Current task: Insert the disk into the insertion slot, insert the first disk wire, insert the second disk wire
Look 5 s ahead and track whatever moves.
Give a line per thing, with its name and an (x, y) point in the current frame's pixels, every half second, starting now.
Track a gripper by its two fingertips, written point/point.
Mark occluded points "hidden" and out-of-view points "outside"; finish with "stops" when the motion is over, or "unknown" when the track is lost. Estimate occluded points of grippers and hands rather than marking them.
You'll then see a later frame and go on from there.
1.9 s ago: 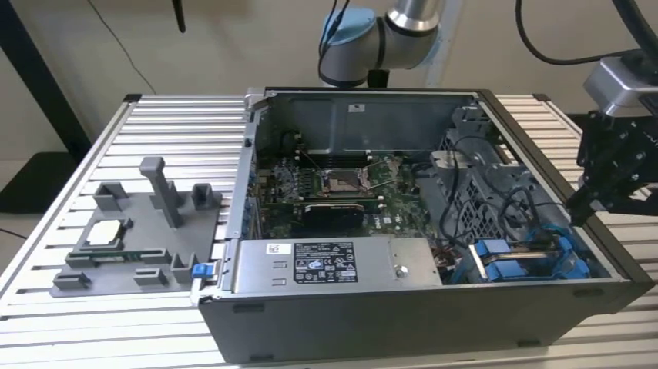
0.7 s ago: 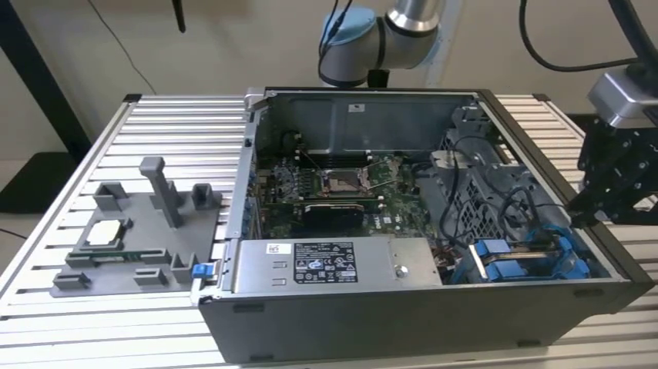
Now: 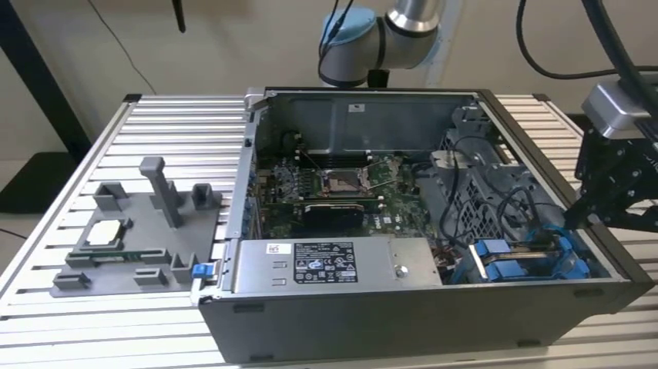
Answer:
black disk wire: (522, 209) (518, 204) (512, 201) (503, 200) (493, 199) (483, 198) (485, 198) (486, 199) (488, 200) stops
gripper: (576, 221)/(576, 221) (574, 216)/(574, 216) (567, 206)/(567, 206) (555, 202)/(555, 202) (534, 203)/(534, 203) (526, 206)/(526, 206) (529, 207)/(529, 207) (529, 209)/(529, 209) (532, 211)/(532, 211) (532, 215)/(532, 215) (533, 219)/(533, 219)

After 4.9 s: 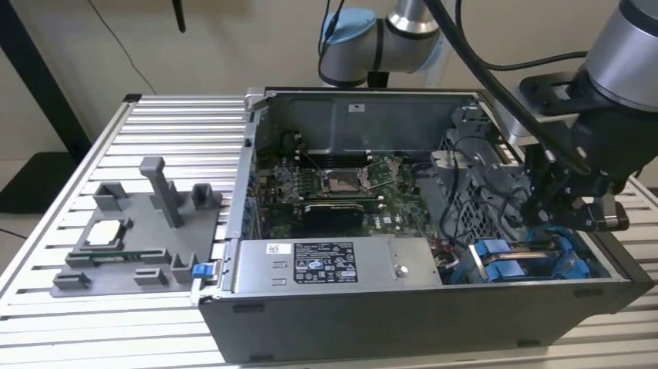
gripper: (533, 218)/(533, 218) (533, 225)/(533, 225) (532, 229)/(532, 229) (531, 231)/(531, 231) (528, 235)/(528, 235) stops

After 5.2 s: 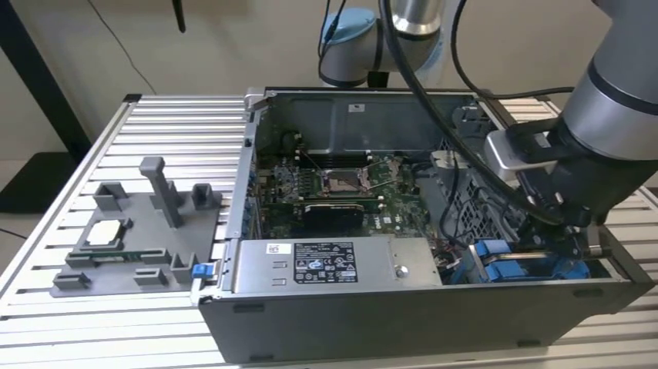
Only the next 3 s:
gripper: (525, 228)/(536, 251) (524, 195)/(558, 262) (532, 183)/(568, 250) (540, 169)/(580, 237) (549, 155)/(592, 224) stops

